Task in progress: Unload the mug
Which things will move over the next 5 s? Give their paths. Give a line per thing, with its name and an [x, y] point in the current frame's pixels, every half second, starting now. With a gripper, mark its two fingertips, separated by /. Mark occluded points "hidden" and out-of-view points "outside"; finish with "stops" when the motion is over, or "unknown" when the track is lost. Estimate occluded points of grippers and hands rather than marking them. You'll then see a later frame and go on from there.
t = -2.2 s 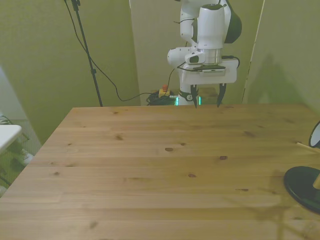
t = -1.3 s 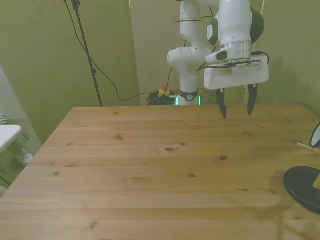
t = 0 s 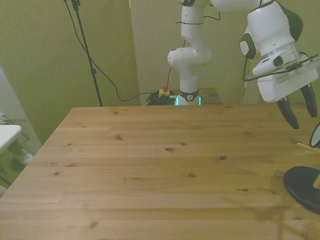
blue enamel mug: [316, 136] [315, 136] [316, 136] [316, 136] [316, 136] [316, 135] [316, 129] [317, 124] [318, 121] [319, 117] hidden
gripper: [295, 125]/[311, 114] [309, 131]/outside [319, 138]/outside outside outside outside outside outside outside outside outside

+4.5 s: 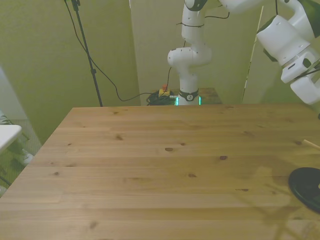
blue enamel mug: [319, 117] hidden hidden hidden hidden hidden hidden hidden [315, 121] [308, 127] [291, 131]
gripper: outside outside outside outside outside outside outside outside outside [315, 119]/[315, 119] [296, 125]/[296, 125]

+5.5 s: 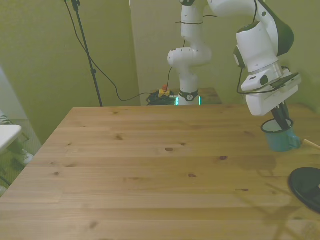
blue enamel mug: [280, 135] [274, 135] [267, 135] [256, 135] [244, 136] [229, 139] [214, 143] [200, 143] stops
gripper: [287, 128]/[287, 128] [281, 128]/[281, 128] [276, 129]/[276, 129] [266, 129]/[266, 129] [254, 130]/[254, 130] [239, 135]/[239, 135] [225, 139]/[225, 139] [209, 140]/[209, 140] [207, 142]/[207, 142] [208, 141]/[209, 141] [201, 130]/[211, 129]

